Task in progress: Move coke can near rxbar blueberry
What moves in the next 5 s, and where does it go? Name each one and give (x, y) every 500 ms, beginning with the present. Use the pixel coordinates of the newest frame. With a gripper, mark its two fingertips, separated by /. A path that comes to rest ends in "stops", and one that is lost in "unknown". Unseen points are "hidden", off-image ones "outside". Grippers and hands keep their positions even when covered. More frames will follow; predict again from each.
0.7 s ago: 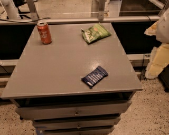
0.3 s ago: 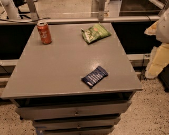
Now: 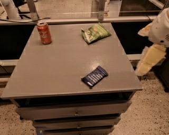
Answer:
robot gripper: (138, 74)/(139, 33) (109, 63)/(115, 32) (93, 57)/(102, 30) (84, 53)/(94, 28) (75, 50)/(86, 26) (66, 47)/(79, 24) (57, 44)/(71, 21) (51, 41)/(64, 19) (47, 39)/(59, 18) (45, 38)/(57, 18) (41, 36)/(52, 20)

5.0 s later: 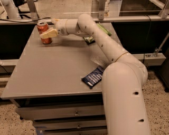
red coke can: (44, 33) (46, 31) (49, 30) (54, 31) (65, 38) (79, 49) (90, 56) (92, 56) (95, 56) (97, 55) (97, 55)
robot gripper: (41, 36)/(52, 20) (42, 34)/(49, 23) (45, 33)/(51, 25) (51, 34)/(57, 26) (62, 42)/(69, 32) (75, 52)/(82, 42) (87, 60)/(94, 49) (89, 61)/(96, 50) (91, 62)/(99, 51) (94, 65)/(104, 51) (96, 72)/(111, 50)

